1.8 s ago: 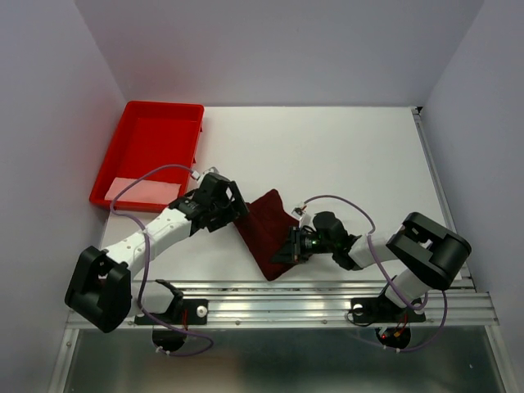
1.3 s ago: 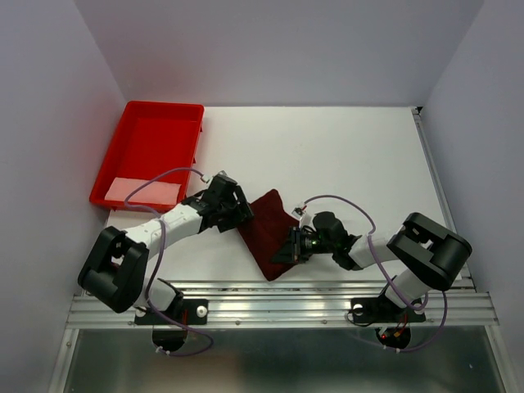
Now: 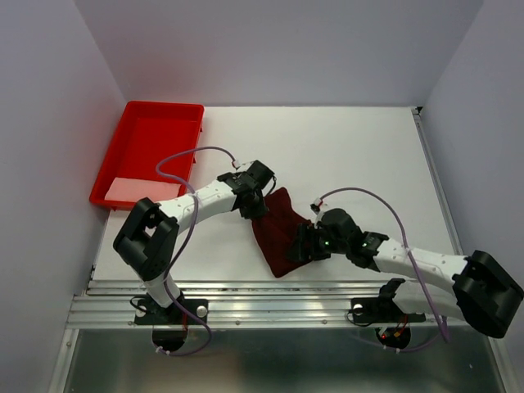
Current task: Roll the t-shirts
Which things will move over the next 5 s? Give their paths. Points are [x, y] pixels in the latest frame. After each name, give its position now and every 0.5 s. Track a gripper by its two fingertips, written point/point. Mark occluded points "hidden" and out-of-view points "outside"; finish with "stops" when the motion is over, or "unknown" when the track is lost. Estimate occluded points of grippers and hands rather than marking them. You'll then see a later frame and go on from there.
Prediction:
dark red t-shirt: [283, 232] [283, 231] [283, 231] [284, 230] [285, 226] [288, 223] [289, 223] [289, 225] stops
robot's right gripper: [284, 257]/[300, 255] [296, 249]/[310, 250] [304, 251]/[306, 251] [307, 243]/[309, 243] [313, 233]/[314, 233] [314, 231]/[319, 232] [295, 227]/[315, 228] [287, 241]/[301, 240] [287, 249]/[288, 249] [275, 257]/[285, 254] [279, 247]/[298, 243]

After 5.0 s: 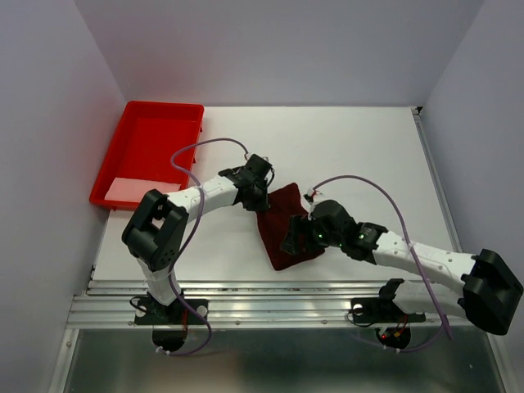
robot's left gripper: [262, 210]/[265, 209] [262, 210]/[264, 210] [257, 210]/[259, 210] [257, 207]/[260, 207] [257, 195]/[280, 194] [261, 193]/[262, 193] [267, 199]/[267, 199] [275, 202]/[275, 202] [273, 183]/[273, 183] [255, 180]/[255, 180] [237, 186]/[237, 186]
robot's right gripper: [280, 247]/[299, 243] [276, 255]/[294, 252] [273, 251]/[281, 250] [278, 252]/[279, 252] [283, 254]/[284, 254] [284, 253]/[285, 254] [284, 254]/[286, 254] [286, 255]/[287, 255] [290, 250]/[309, 251] [288, 229]/[288, 229] [280, 225]/[280, 225]

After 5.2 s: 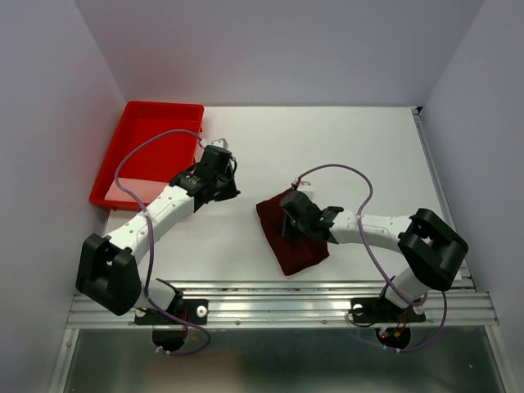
dark red t-shirt: [292, 232] [292, 233] [292, 233] [292, 233] [282, 233] [267, 236] [269, 235] [274, 234] [277, 234] stops
robot's left gripper: [236, 192]/[236, 192] [228, 189]/[228, 189] [224, 189]/[224, 189] [220, 195]/[223, 194] [216, 198]/[235, 192] [220, 202]/[238, 196] [235, 207]/[251, 203] [252, 208]/[263, 206] [261, 208]/[272, 206] [268, 207]/[277, 205] [269, 205]/[278, 204]
robot's right gripper: [283, 228]/[283, 228] [280, 231]/[295, 228] [273, 259]/[291, 248] [290, 251]/[292, 251] [281, 252]/[283, 251] [264, 253]/[266, 252] [269, 250]/[271, 251] [280, 249]/[281, 249] [281, 250]/[282, 251] [286, 248]/[294, 252] [294, 235]/[312, 238]

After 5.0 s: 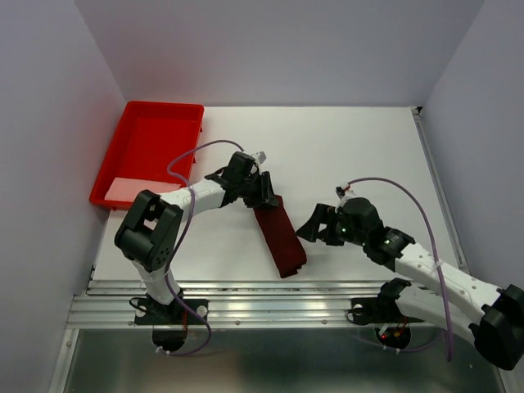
robot's left gripper: [269, 205]/[278, 204] [269, 207]/[278, 206] [269, 209]/[278, 208] [267, 209]/[276, 207] [257, 209]/[267, 208] [255, 198]/[264, 198] [275, 208]/[276, 208] [273, 211]/[275, 211] [273, 211]/[274, 211] [271, 211]/[271, 211] [214, 153]/[238, 149]
robot's right gripper: [295, 234]/[312, 236] [282, 252]/[282, 252] [283, 259]/[283, 259] [282, 260]/[282, 260] [292, 255]/[292, 255] [309, 240]/[309, 240] [315, 230]/[315, 230] [311, 234]/[311, 234] [308, 236]/[308, 236] [309, 235]/[309, 235] [301, 226]/[317, 230]

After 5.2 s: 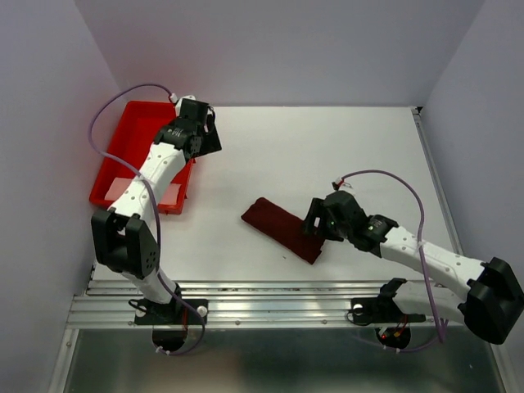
dark red t-shirt: [284, 230] [284, 230] [284, 230] [287, 228] [294, 222] [301, 216] [304, 216] stops
red plastic tray: [150, 155] [150, 155] [170, 156] [191, 157] stops
rolled pink t-shirt: [143, 191] [143, 191] [169, 191] [194, 192] stops
robot's left gripper: [188, 154]/[213, 148] [176, 165]/[200, 159] [204, 164]/[226, 159] [234, 162]/[255, 158] [232, 159]/[254, 155] [237, 161]/[261, 158] [260, 196]/[282, 195] [267, 209]/[288, 208] [268, 211]/[290, 211] [264, 205]/[286, 204] [256, 209]/[279, 205]
robot's right gripper: [301, 226]/[320, 230] [301, 227]/[322, 231] [314, 239]/[335, 250] [310, 247]/[325, 262] [310, 246]/[312, 249] [329, 233]/[331, 235] [335, 227]/[337, 228] [337, 225]/[340, 226] [341, 216]/[361, 228] [337, 223]/[348, 233] [339, 224]/[339, 224]

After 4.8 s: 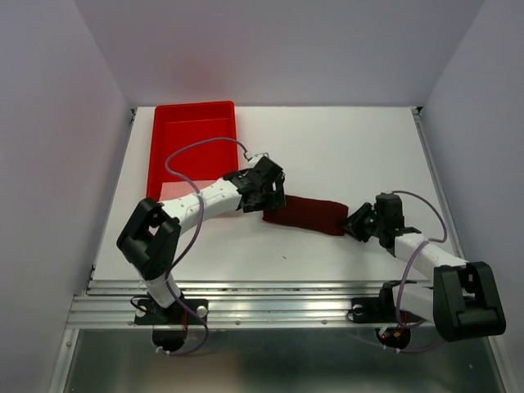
dark red t-shirt: [305, 214] [306, 211] [308, 211] [309, 211] [307, 210] [306, 210] [306, 208] [297, 187] [250, 164] [212, 157] [193, 162]
robot's left gripper: [258, 208]/[281, 204] [255, 215]/[275, 208] [267, 216]/[283, 209] [276, 210]/[276, 210] [273, 211]/[273, 211] [272, 211]/[272, 211] [270, 208]/[270, 208] [268, 185]/[268, 185] [205, 157]/[205, 157] [160, 159]/[160, 159] [154, 162]/[154, 162]
robot's right gripper: [338, 224]/[340, 227] [341, 223]/[341, 223] [343, 223]/[343, 223] [342, 222]/[342, 222] [338, 215]/[352, 228] [333, 215]/[341, 224] [336, 217]/[336, 217] [335, 199]/[335, 199] [280, 164]/[280, 164] [235, 160]/[236, 161] [226, 167]/[227, 167]

